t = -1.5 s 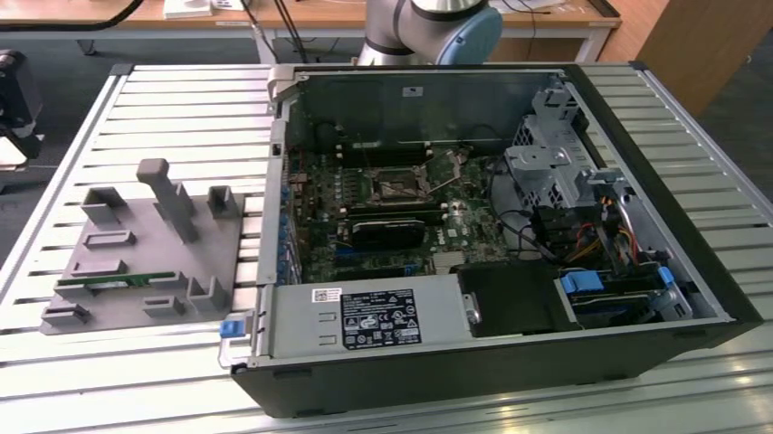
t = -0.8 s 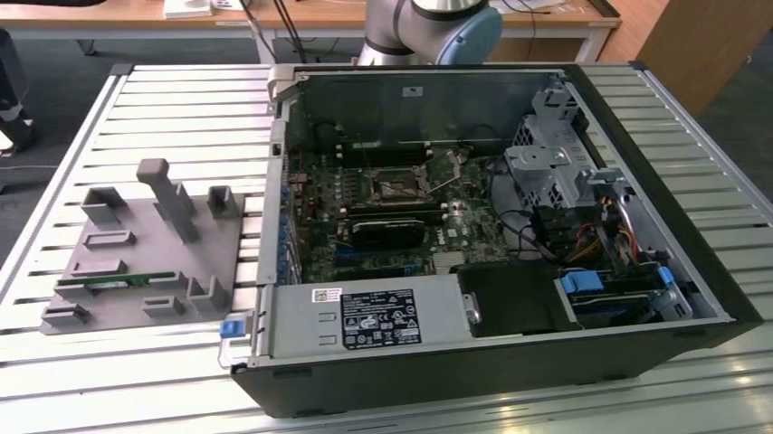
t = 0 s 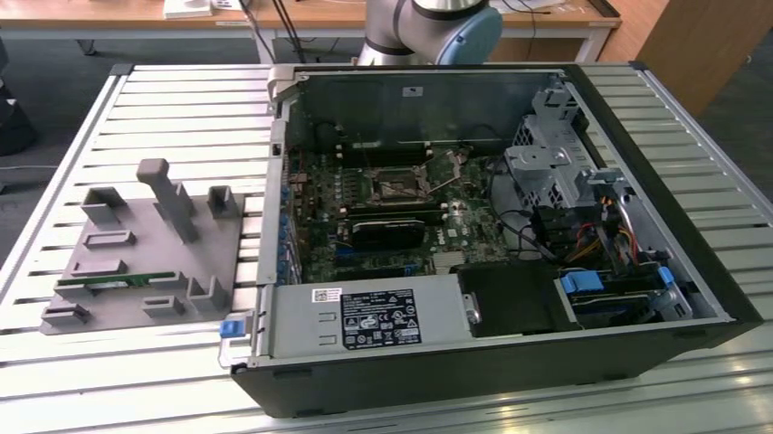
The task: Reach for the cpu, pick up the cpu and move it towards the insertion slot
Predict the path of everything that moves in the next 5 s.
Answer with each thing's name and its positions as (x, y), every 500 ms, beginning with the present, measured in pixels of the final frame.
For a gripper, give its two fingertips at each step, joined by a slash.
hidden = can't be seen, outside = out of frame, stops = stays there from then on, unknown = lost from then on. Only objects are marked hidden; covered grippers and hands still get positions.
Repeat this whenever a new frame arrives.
gripper: (7, 114)/outside outside outside outside (10, 84)/outside (33, 84)/outside (49, 83)/outside (61, 83)/(5, 85) (72, 83)/(16, 85) (81, 83)/(25, 85) (89, 83)/(33, 85)

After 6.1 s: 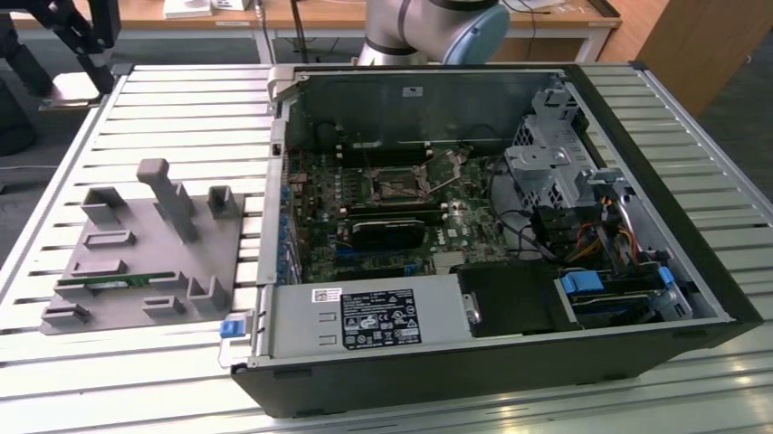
square silver CPU: (73, 90) (81, 90) (89, 90) (97, 89) (104, 89) (111, 89) (119, 89) (127, 89) (135, 88) (143, 88) (151, 88)
gripper: (107, 82)/(52, 84) (115, 82)/(61, 84) (124, 82)/(69, 84) (131, 82)/(77, 84) (137, 82)/(83, 84) (144, 82)/(91, 84) (152, 82)/(98, 84) (160, 81)/(107, 83) (168, 81)/(116, 83) (175, 81)/(123, 83) (183, 81)/(131, 83)

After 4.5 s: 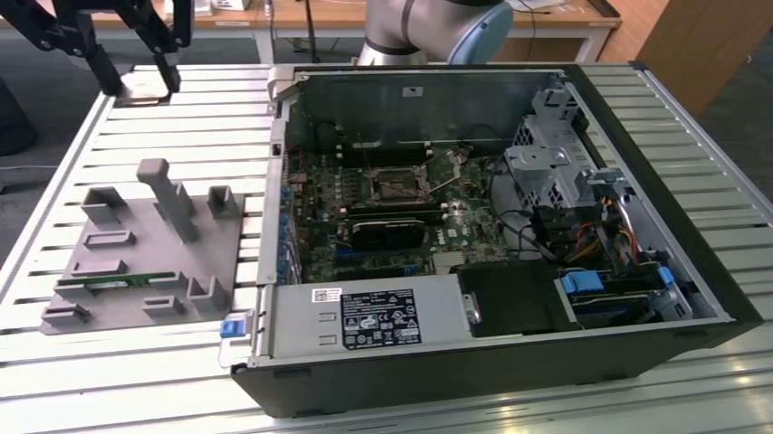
square silver CPU: (143, 88) (151, 88) (161, 88) (175, 88) (188, 87) (201, 87) (215, 87) (229, 86) (243, 85) (257, 85) (273, 83)
gripper: (175, 81)/(123, 83) (183, 81)/(131, 83) (193, 81)/(141, 83) (206, 81)/(155, 83) (220, 80)/(169, 82) (233, 80)/(182, 82) (246, 80)/(196, 82) (260, 79)/(211, 81) (271, 79)/(222, 81) (285, 79)/(237, 81) (301, 78)/(253, 80)

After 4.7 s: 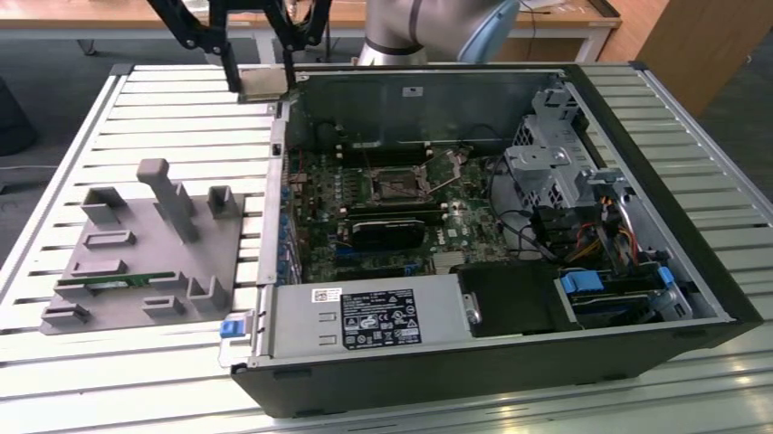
square silver CPU: (263, 84) (279, 82) (295, 80) (311, 78) (327, 76) (341, 73) (355, 70) (370, 66) (382, 62) (392, 57) (402, 53)
gripper: (292, 79)/(243, 80) (307, 76)/(260, 78) (321, 72)/(274, 74) (334, 71)/(288, 72) (351, 69)/(306, 71) (370, 68)/(325, 70) (385, 64)/(341, 66) (396, 60)/(354, 62) (402, 55)/(361, 57) (408, 49)/(368, 51) (418, 45)/(379, 46)

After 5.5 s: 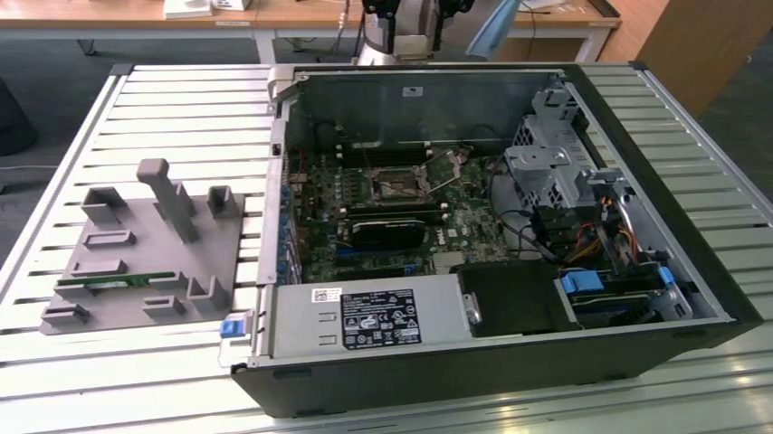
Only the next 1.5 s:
square silver CPU: (412, 48) (428, 47) (438, 47) (442, 47)
gripper: (431, 42)/(393, 44) (448, 42)/(410, 43) (460, 41)/(423, 42) (461, 41)/(425, 43)

